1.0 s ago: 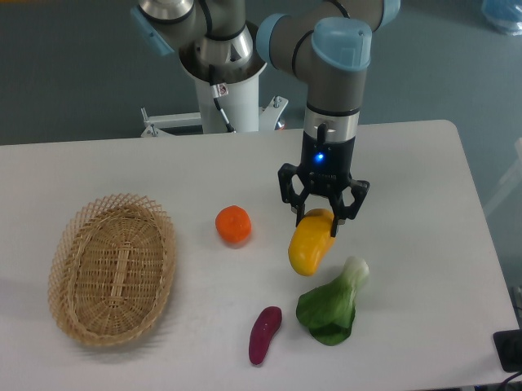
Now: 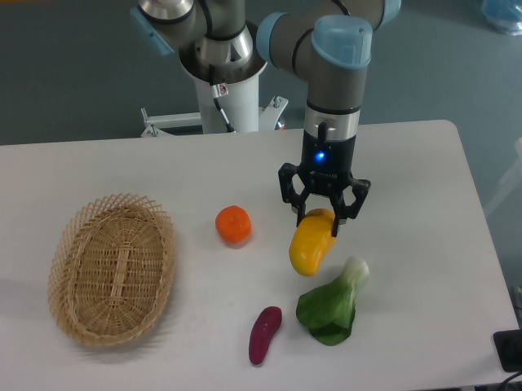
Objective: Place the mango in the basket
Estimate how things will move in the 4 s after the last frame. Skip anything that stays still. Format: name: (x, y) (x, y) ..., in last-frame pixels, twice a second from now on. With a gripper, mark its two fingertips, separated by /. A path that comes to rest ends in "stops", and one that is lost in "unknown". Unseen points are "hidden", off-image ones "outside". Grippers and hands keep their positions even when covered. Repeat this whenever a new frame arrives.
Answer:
yellow mango: (312, 241) (255, 252) (188, 261) (140, 265) (117, 268) stops
gripper: (334, 235)/(304, 227) (287, 243)/(257, 236) (203, 253)/(175, 245) (146, 258)/(122, 249) (129, 264)/(107, 253) (131, 267)/(105, 253) (136, 269)/(98, 250) (159, 274)/(118, 257) (177, 268)/(135, 252)

